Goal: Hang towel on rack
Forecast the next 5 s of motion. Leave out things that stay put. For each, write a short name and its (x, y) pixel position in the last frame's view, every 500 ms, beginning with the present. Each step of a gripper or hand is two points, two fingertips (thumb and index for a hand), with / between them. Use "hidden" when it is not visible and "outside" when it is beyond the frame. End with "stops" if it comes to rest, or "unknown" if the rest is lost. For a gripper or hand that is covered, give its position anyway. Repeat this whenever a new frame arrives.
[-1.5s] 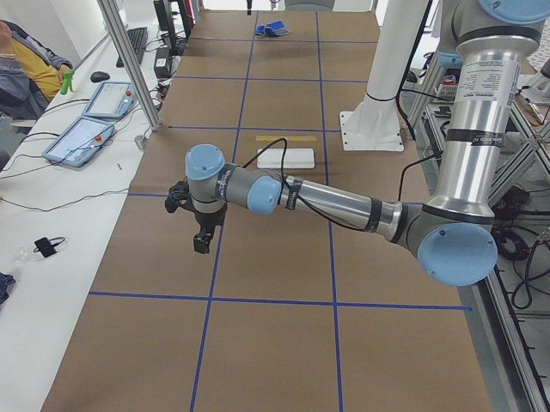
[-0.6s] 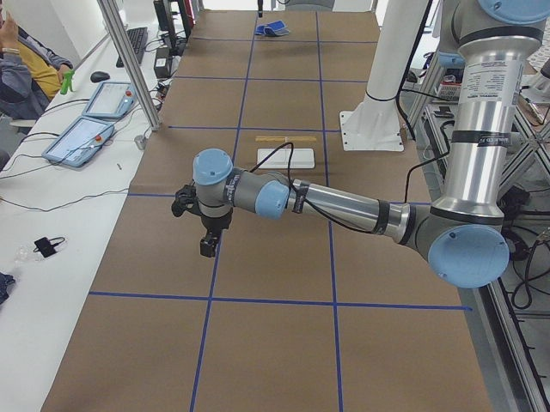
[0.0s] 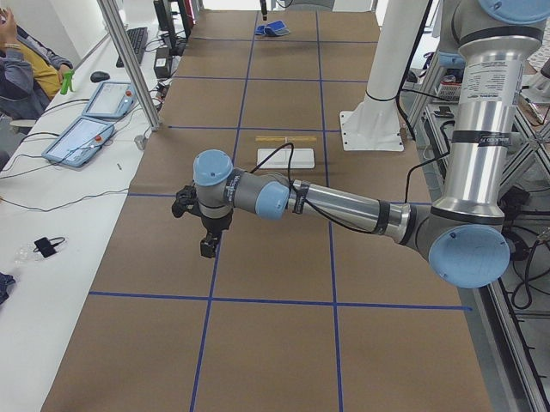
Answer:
blue towel: (272, 29) (272, 29) (272, 29) (270, 30) (258, 33) (246, 37) (244, 49) (240, 58) (231, 61) (228, 64) (227, 65)
left gripper: (205, 256)/(211, 257) (204, 257)/(210, 259) (203, 259)/(210, 261) (202, 255)/(208, 257) (200, 234)/(205, 235) (198, 212)/(202, 213) (189, 167)/(193, 167) (191, 131)/(195, 131) (214, 117)/(218, 116) (226, 107)/(231, 106) (229, 97)/(233, 98)
right gripper: (264, 20)/(266, 20) (264, 23)/(266, 23) (264, 25)/(266, 25) (261, 26)/(264, 26) (250, 20)/(252, 20) (238, 15)/(241, 15) (234, 24)/(237, 24) (229, 33)/(232, 33) (225, 37)/(227, 37) stops
hand on the left: (12, 21)/(8, 9) (11, 21)/(6, 10) (10, 22)/(4, 11) (10, 22)/(3, 12) (10, 21)/(4, 10) (11, 20)/(5, 9) outside outside outside (49, 68)/(56, 72) (49, 68)/(57, 73)
hand on the right: (62, 73)/(68, 74) (62, 73)/(68, 74) (62, 73)/(68, 74) (62, 73)/(68, 74) (62, 73)/(68, 74) (62, 73)/(68, 74) (62, 73)/(68, 74) (62, 73)/(68, 74) (59, 71)/(64, 72) (48, 61)/(46, 66) (51, 64)/(49, 69)

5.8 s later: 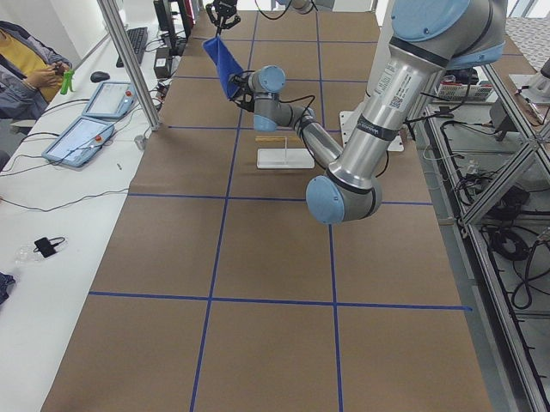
blue towel: (225, 66) (225, 68) (224, 70) (221, 71) (217, 71) (217, 73) (217, 74) (218, 74) (222, 70) (225, 66) (229, 64)
right gripper: (217, 35)/(219, 35) (217, 34)/(219, 34) (217, 33)/(220, 33) (214, 32)/(217, 32) (211, 31)/(213, 31) (211, 32)/(214, 33) (211, 34)/(214, 34) (212, 33)/(215, 34) (216, 28)/(219, 29) (223, 23)/(226, 24) (228, 20)/(230, 21)
hand on the left: (50, 69)/(58, 76) (49, 69)/(57, 74) (48, 69)/(56, 73) (49, 71)/(57, 75) (49, 73)/(57, 77) (48, 72)/(55, 76) (46, 70)/(54, 74) (44, 69)/(52, 73) (43, 69)/(50, 73) (43, 70)/(50, 75) (42, 79)/(49, 85)
hand on the right: (56, 68)/(55, 73) (54, 65)/(53, 70) (52, 62)/(50, 67) (52, 59)/(49, 63) (52, 58)/(49, 62) (52, 60)/(49, 65) (51, 63)/(48, 68) (53, 66)/(53, 71) (60, 70)/(64, 73) outside outside

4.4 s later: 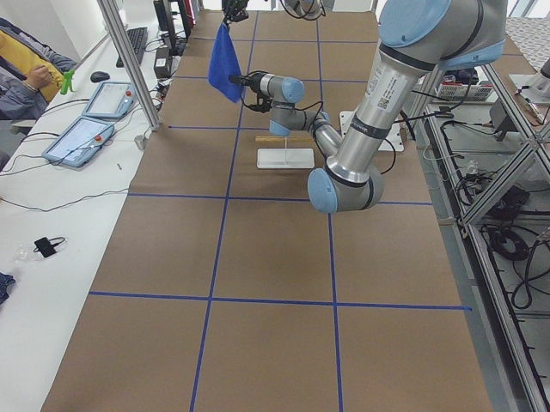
blue towel: (224, 66) (228, 64) (229, 74) (230, 87) (233, 96) (238, 99) (250, 112) (265, 124) (275, 131) (277, 137) (277, 140)
left gripper: (229, 77)/(230, 81) (229, 79)/(231, 81) (232, 79)/(234, 81) (234, 78)/(236, 81) (238, 81)/(240, 83) (244, 87)/(246, 91) (251, 100)/(253, 103) (261, 113)/(262, 116) (272, 127)/(274, 129) (273, 139)/(275, 144) (271, 148)/(272, 156)
right gripper: (223, 23)/(225, 24) (227, 20)/(230, 21) (228, 18)/(237, 25) (228, 17)/(244, 29) (229, 18)/(249, 34) (230, 23)/(250, 38) (232, 28)/(251, 42) stops
hand on the left: (43, 70)/(50, 74) (42, 78)/(49, 84) (41, 80)/(48, 86) (40, 81)/(47, 86) (40, 81)/(46, 87) (40, 81)/(46, 87) (43, 83)/(50, 88) (47, 86)/(55, 90) (50, 90)/(57, 92) stops
hand on the right: outside outside outside outside outside (58, 74)/(66, 75) (65, 68)/(72, 68) (68, 66)/(75, 67) outside outside outside

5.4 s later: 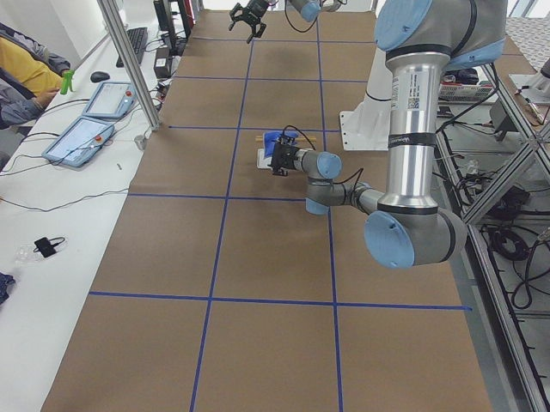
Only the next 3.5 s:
left gripper: (269, 155)/(270, 167) (240, 149)/(237, 174) (211, 177)/(215, 192) (186, 205)/(195, 210) (174, 218)/(180, 221) (176, 226)/(180, 228) (187, 230)/(193, 231) (198, 234)/(205, 235)
right gripper: (229, 30)/(247, 43) (225, 29)/(243, 41) (224, 26)/(240, 32) (224, 23)/(237, 23) (228, 19)/(234, 19) (233, 16)/(236, 16) (239, 14)/(242, 14) (245, 12)/(247, 12)

